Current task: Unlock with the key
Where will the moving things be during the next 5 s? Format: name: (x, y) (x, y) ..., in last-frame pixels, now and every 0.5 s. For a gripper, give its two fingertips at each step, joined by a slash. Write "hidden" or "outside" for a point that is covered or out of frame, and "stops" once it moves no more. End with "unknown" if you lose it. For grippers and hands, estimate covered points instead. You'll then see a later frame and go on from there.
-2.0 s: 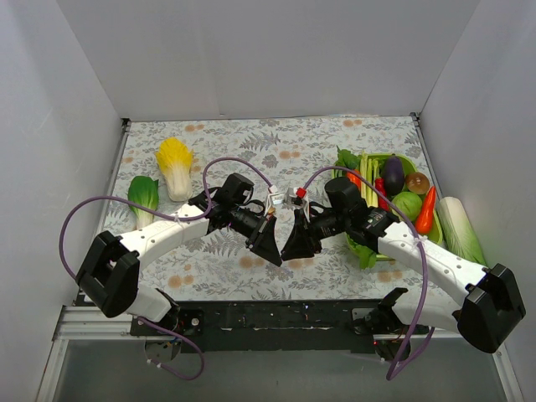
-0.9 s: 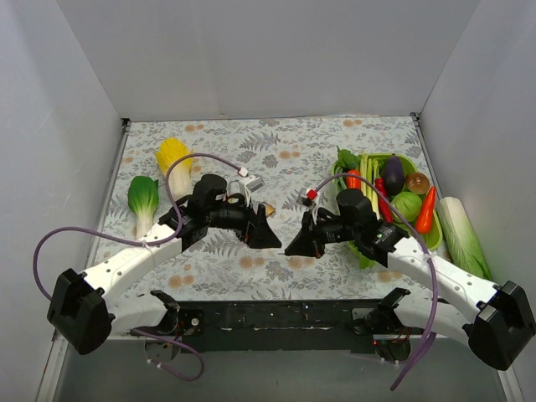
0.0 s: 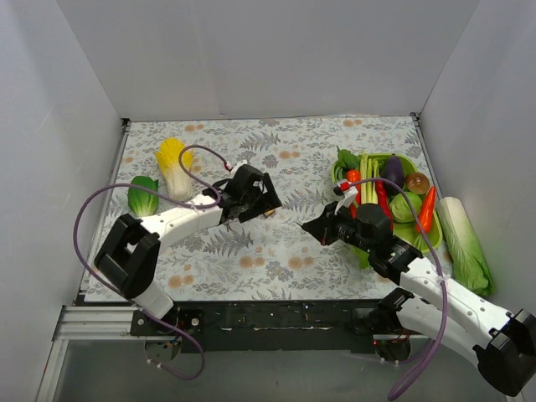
small silver key: (301, 225) (306, 228) hidden hidden hidden hidden hidden hidden hidden (273, 230) (273, 230)
robot's left gripper: (257, 214)/(280, 203) (259, 216)/(282, 206) (279, 216)/(296, 201) (281, 226)/(294, 213) (285, 222)/(289, 218) (287, 219)/(288, 218) (281, 224)/(282, 223) (273, 208)/(274, 208) (275, 218)/(275, 219) stops
robot's right gripper: (303, 225)/(303, 225) (308, 228)/(308, 228) (305, 226)/(305, 226) (294, 217)/(294, 217) (287, 221)/(287, 221) (287, 222)/(287, 222) (278, 235)/(287, 222) (292, 226)/(309, 210) (278, 229)/(281, 219) (274, 234)/(275, 226) (273, 232)/(274, 226)

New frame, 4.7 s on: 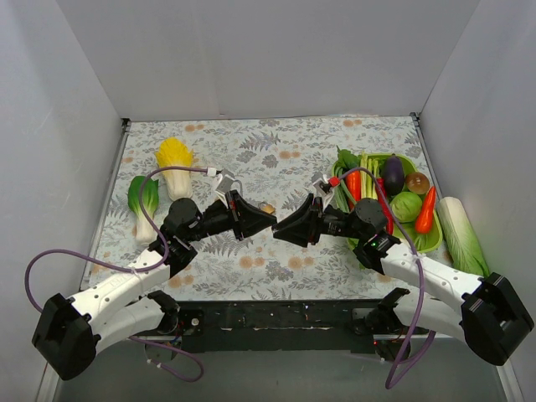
small brass padlock: (267, 209) (267, 209) (267, 209) hidden (267, 209) (267, 209) (267, 209) (269, 213) (271, 217) (273, 223) (269, 234)
small silver key: (273, 230) (273, 230) (273, 230) (278, 224) (303, 217) (310, 221) (318, 225) (317, 227) (314, 230) (310, 235) (291, 249)
robot's left gripper: (276, 218)/(277, 219) (277, 219)/(277, 220) (276, 220)/(277, 220) (253, 198)/(271, 197) (245, 224)/(268, 208) (253, 218)/(274, 207) (255, 213)/(271, 207) (257, 213)/(271, 208) (265, 212)/(271, 210) (267, 226)/(276, 222) (267, 235)/(275, 230)
robot's right gripper: (273, 233)/(274, 227) (273, 230)/(273, 227) (273, 228)/(273, 228) (279, 225)/(279, 225) (305, 218)/(305, 218) (316, 223)/(316, 223) (319, 226)/(319, 226) (317, 228)/(317, 228) (316, 232)/(316, 232) (312, 237)/(312, 237) (290, 264)/(290, 264)

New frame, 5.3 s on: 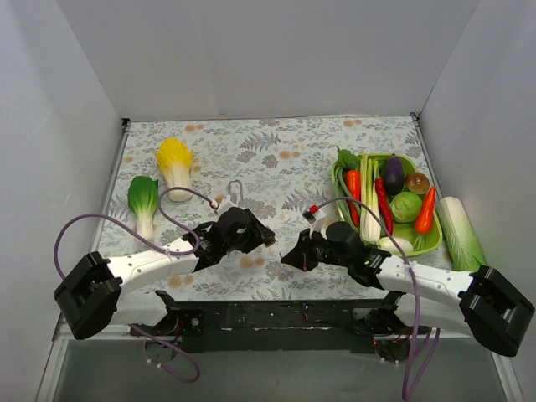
small silver key: (281, 258) (273, 253) (270, 251) (270, 250) (271, 249) (270, 247) (269, 245) (268, 242) (266, 240) (268, 238) (273, 235)
robot's left gripper: (265, 238)/(272, 233) (264, 236)/(270, 231) (264, 237)/(271, 232) (264, 236)/(270, 231) (263, 236)/(269, 231) (263, 236)/(269, 231) (261, 234)/(267, 229) (260, 234)/(267, 229) (257, 234)/(264, 229) (253, 238)/(260, 232) (244, 245)/(252, 240)
robot's right gripper: (282, 259)/(282, 259) (272, 253)/(272, 253) (270, 251)/(270, 251) (271, 251)/(271, 251) (272, 249)/(272, 249) (272, 247)/(272, 247) (271, 244)/(271, 244) (270, 243)/(270, 243) (269, 238)/(269, 238) (266, 235)/(266, 235) (271, 231)/(271, 231)

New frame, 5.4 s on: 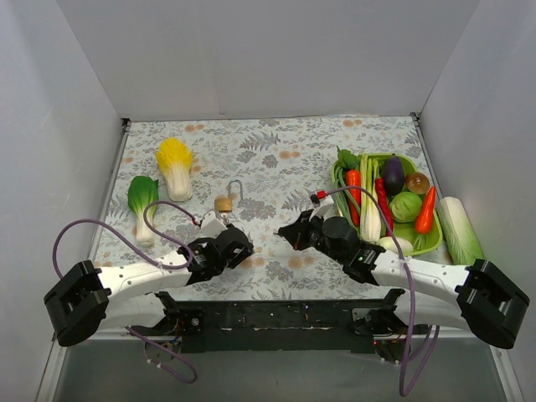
small silver key: (277, 234) (284, 227) (286, 223) (283, 222) (276, 230) (277, 231) (278, 232) (279, 234) (280, 240) (282, 247) (280, 246)
robot's left gripper: (242, 249)/(250, 244) (243, 246)/(250, 241) (247, 239)/(270, 222) (250, 226)/(265, 224) (280, 233)/(285, 238) (280, 231)/(282, 233) (273, 226)/(276, 228) (274, 230)/(274, 230) (279, 237)/(279, 238) (279, 244)/(280, 245) (278, 243)/(279, 243)
robot's right gripper: (280, 229)/(280, 229) (288, 223)/(288, 223) (291, 222)/(291, 222) (285, 216)/(285, 216) (275, 224)/(275, 224) (275, 224)/(275, 224) (275, 224)/(275, 224) (276, 225)/(276, 225) (282, 238)/(284, 229) (283, 243)/(284, 238) (280, 249)/(281, 244)

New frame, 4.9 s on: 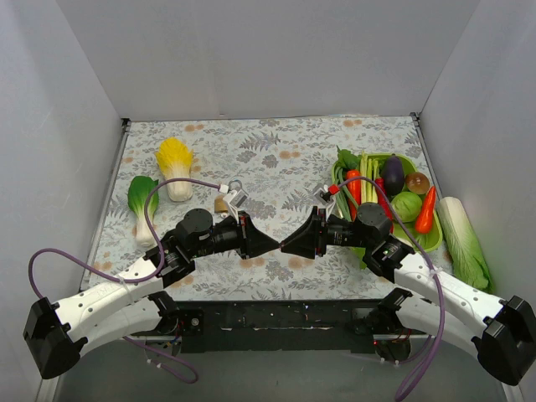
small silver key: (281, 246) (280, 245) (278, 245) (278, 245) (283, 243) (294, 237) (303, 234) (304, 234) (304, 235) (305, 237) (299, 240)
robot's left gripper: (278, 243)/(279, 244) (278, 243)/(279, 243) (277, 242)/(278, 243) (277, 242)/(278, 243) (269, 236)/(282, 244) (249, 243)/(271, 236) (249, 250)/(269, 241) (249, 244)/(268, 233) (254, 229)/(273, 219) (250, 243)/(274, 233) (255, 241)/(272, 235)
robot's right gripper: (281, 248)/(282, 243) (278, 251)/(279, 247) (278, 247)/(280, 242) (279, 244)/(279, 244) (282, 246)/(282, 246) (300, 240)/(300, 240) (306, 238)/(306, 238) stops

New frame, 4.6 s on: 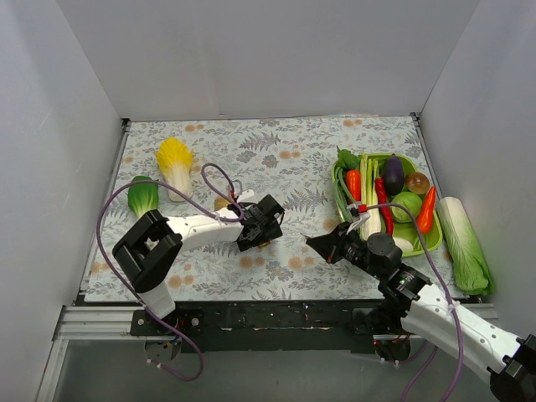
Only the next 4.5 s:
small silver key: (305, 237) (298, 241) (290, 245) (283, 249) (275, 252) (272, 252) (271, 251) (269, 249) (265, 248) (261, 247)
robot's left gripper: (250, 244)/(273, 234) (256, 242)/(272, 236) (260, 244)/(269, 240) (259, 245)/(268, 240) (261, 244)/(269, 238) (261, 243)/(268, 238) (260, 243)/(268, 237) (259, 240)/(266, 235) (255, 239)/(262, 233) (252, 238)/(259, 232)
robot's right gripper: (307, 240)/(307, 240) (310, 239)/(310, 239) (310, 240)/(310, 240) (295, 256)/(295, 256) (278, 255)/(278, 255) (275, 256)/(275, 256) (273, 254)/(273, 254) (271, 251)/(271, 251) (266, 251)/(266, 251) (262, 249)/(262, 249)

